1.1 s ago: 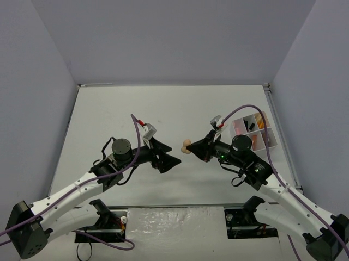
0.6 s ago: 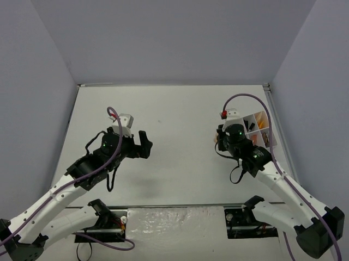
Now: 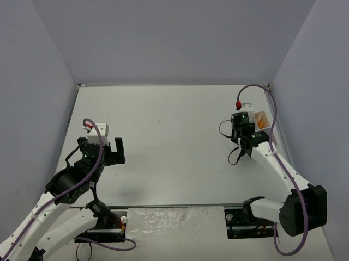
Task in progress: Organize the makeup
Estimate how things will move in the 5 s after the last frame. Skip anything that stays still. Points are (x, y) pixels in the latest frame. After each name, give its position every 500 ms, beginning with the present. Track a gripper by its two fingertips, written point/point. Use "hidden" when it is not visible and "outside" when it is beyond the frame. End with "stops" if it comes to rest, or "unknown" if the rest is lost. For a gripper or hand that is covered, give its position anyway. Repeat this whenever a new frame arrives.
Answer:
robot's right gripper: (239, 136)/(240, 136) (243, 138)/(245, 138) (244, 140)/(245, 140) (237, 138)/(250, 139) (240, 128)/(257, 131) (232, 139)/(250, 141) (228, 138)/(246, 141) (227, 143)/(244, 146) (228, 137)/(246, 141) (228, 135)/(246, 139) (237, 125)/(259, 129)

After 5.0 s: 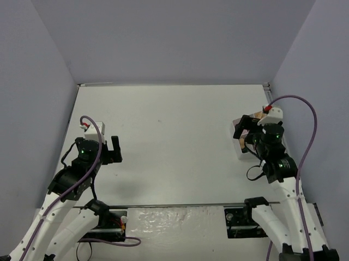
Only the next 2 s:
robot's left gripper: (96, 149)/(119, 148) (91, 150)/(115, 149) (88, 151)/(112, 149) stops
robot's right gripper: (236, 126)/(258, 129) (261, 138)/(288, 139) (280, 155)/(309, 160) stops

